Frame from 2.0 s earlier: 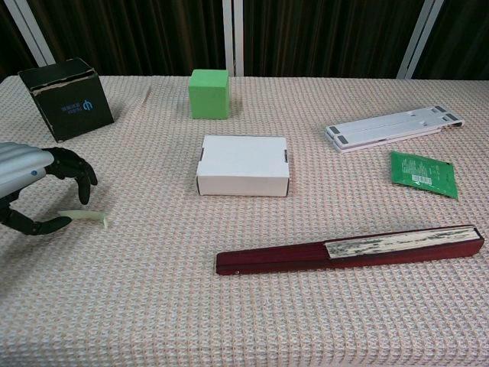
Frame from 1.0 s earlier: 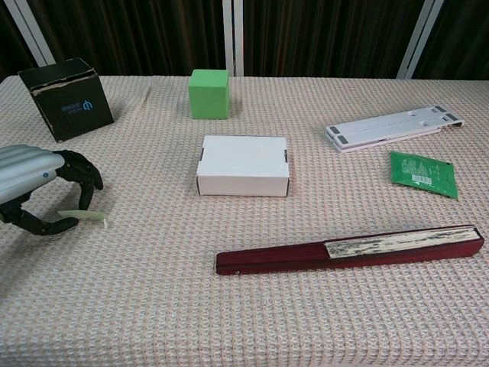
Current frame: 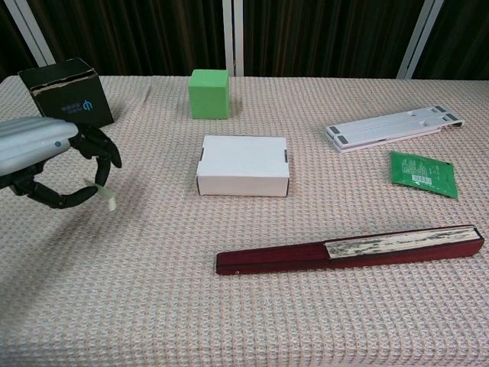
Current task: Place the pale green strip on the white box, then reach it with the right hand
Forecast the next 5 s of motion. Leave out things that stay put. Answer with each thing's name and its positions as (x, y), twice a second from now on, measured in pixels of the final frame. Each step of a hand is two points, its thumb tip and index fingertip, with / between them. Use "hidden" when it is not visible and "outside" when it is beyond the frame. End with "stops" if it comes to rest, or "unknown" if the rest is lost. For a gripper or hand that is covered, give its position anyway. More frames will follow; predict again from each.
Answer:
pale green strip: (102, 192) (193, 138) (225, 145) (238, 150) (238, 156) stops
left robot hand: (96, 189)/(99, 185) (186, 134)/(189, 130) (218, 142)/(222, 138) (232, 144)/(238, 139) (235, 142)/(246, 135) (227, 131)/(241, 114) (55, 166)/(54, 100) outside outside outside outside
right robot hand: outside outside outside outside outside outside outside (375, 189)/(335, 109) (276, 192)/(267, 137) (253, 190)/(254, 145) (256, 203)/(257, 160)

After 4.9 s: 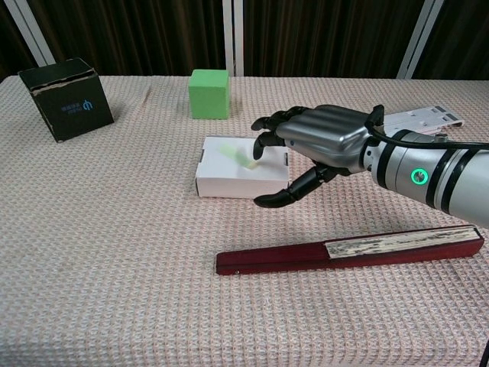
pale green strip: (238, 157) (239, 155) (242, 150) (247, 150) (248, 148) (235, 148) stops
right robot hand: (255, 201)/(257, 158) (258, 210)/(259, 167) (256, 209)/(258, 167) (253, 212)/(254, 170) (247, 205)/(250, 164) (248, 206)/(251, 167) (246, 196)/(250, 158) (244, 200)/(248, 163) (247, 203)/(250, 166) (252, 204)/(254, 166) (261, 187)/(259, 138)

